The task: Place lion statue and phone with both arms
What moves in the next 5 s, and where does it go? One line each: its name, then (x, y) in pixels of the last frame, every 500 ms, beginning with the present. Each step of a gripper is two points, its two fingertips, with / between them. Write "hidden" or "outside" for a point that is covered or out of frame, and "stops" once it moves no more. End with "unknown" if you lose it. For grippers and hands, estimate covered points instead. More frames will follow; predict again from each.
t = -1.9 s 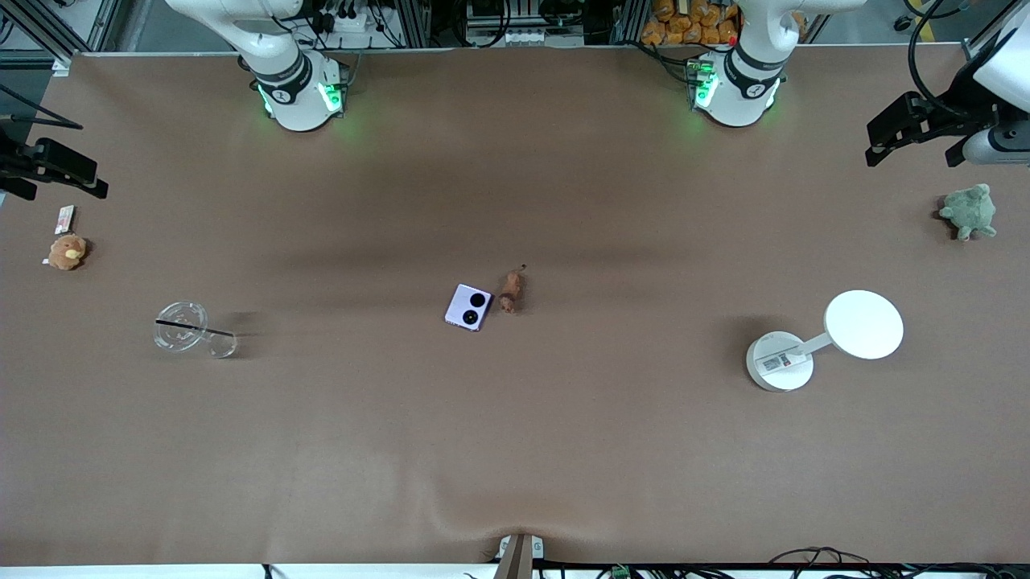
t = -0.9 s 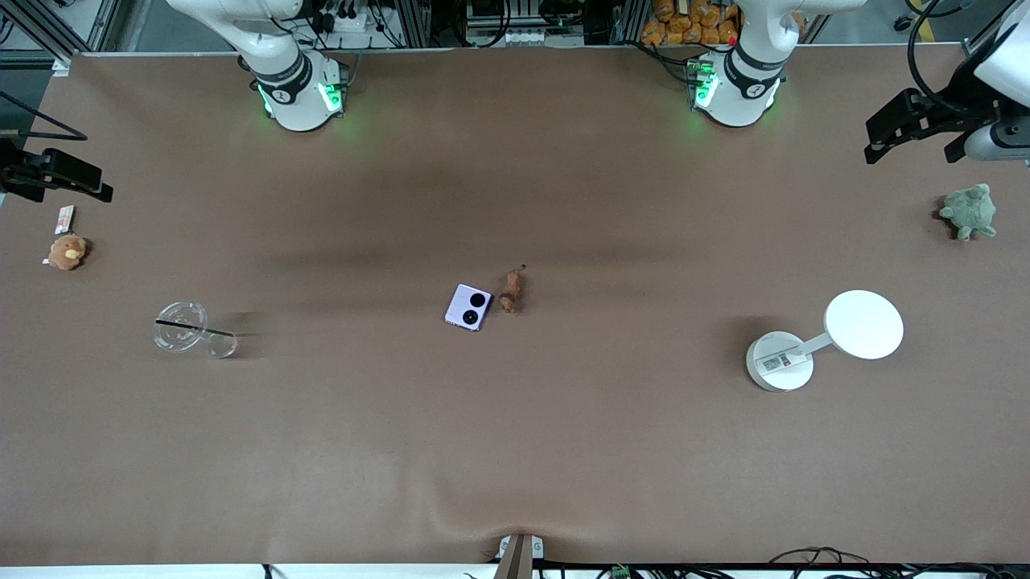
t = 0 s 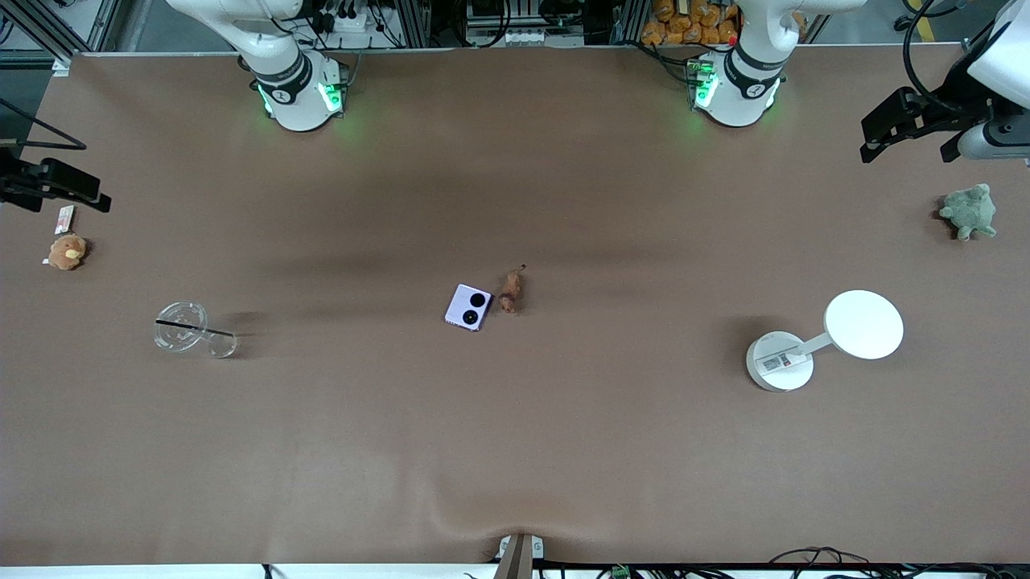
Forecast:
robot's left gripper: (866, 159)/(940, 157) (868, 159)/(941, 157) (853, 156)/(927, 156) (842, 152)/(916, 152) (829, 140)/(902, 141) (762, 175)/(828, 183) (664, 220)/(723, 226) (608, 250)/(662, 251) (542, 269)/(591, 264) (489, 281)/(534, 284) (489, 295)/(527, 301)
robot's right gripper: (44, 207)/(108, 207) (24, 220)/(93, 219) (33, 236)/(100, 235) (49, 245)/(114, 243) (87, 284)/(155, 276) (160, 307)/(225, 292) (163, 311)/(228, 296) (162, 311)/(227, 296) (163, 310)/(228, 296) (163, 310)/(228, 296) (186, 307)/(249, 290)

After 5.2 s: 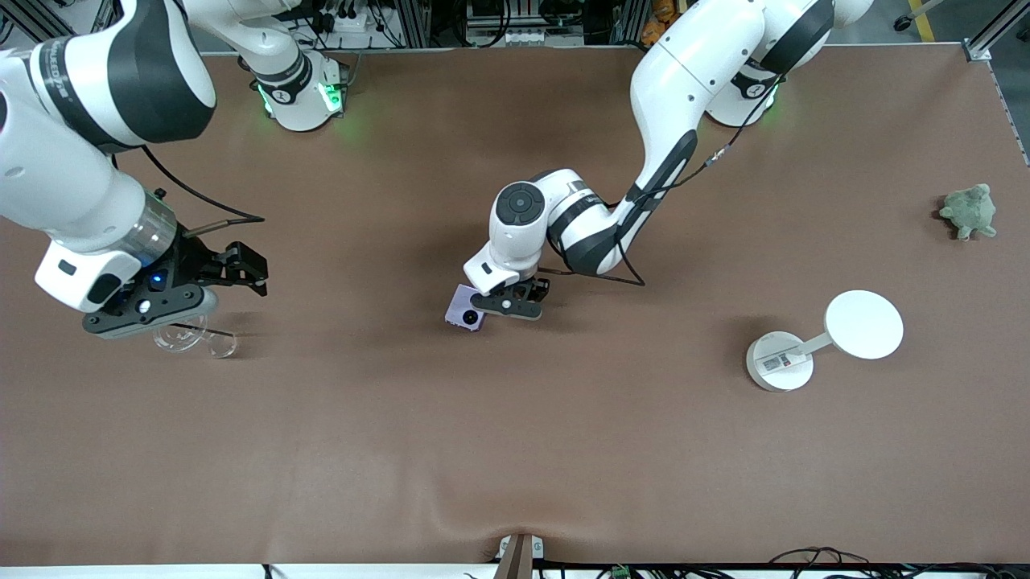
robot's left gripper: (495, 298)/(523, 302) (504, 307)/(521, 310) (580, 333)/(600, 334) (681, 355)/(701, 356) (710, 363)/(729, 365) (707, 375)/(724, 376) (722, 377)/(739, 380) (714, 377)/(749, 381) (718, 368)/(770, 375) (758, 338)/(823, 344) (800, 268)/(874, 268)
robot's right gripper: (202, 308)/(263, 290) (228, 304)/(286, 286) (311, 306)/(363, 293) (369, 307)/(418, 311) (408, 314)/(453, 323) (424, 307)/(467, 315) (436, 303)/(476, 312) (441, 303)/(480, 314) (444, 303)/(483, 314) (448, 302)/(486, 313) (454, 303)/(492, 313)

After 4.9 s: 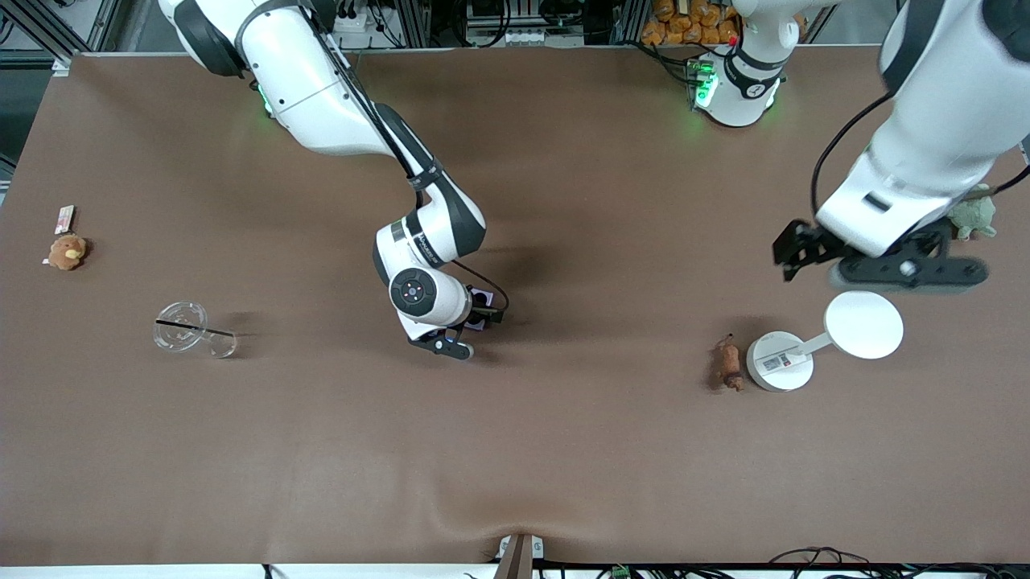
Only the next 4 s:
lavender flip phone: (468, 307) (468, 309) (408, 347) (316, 365) (275, 359) (269, 350) stops
robot's left gripper: (790, 278)/(863, 279) (851, 216)/(926, 221) (904, 171)/(979, 174) (930, 159)/(1005, 159) (926, 160)/(1001, 160) (911, 162)/(985, 161) (912, 174)/(984, 171) stops
robot's right gripper: (454, 303)/(492, 313) (454, 307)/(487, 315) (393, 348)/(428, 352) (287, 375)/(323, 372) (255, 366)/(291, 361) (252, 352)/(287, 347) (231, 366)/(275, 359) (150, 369)/(207, 360) (56, 251)/(121, 248)

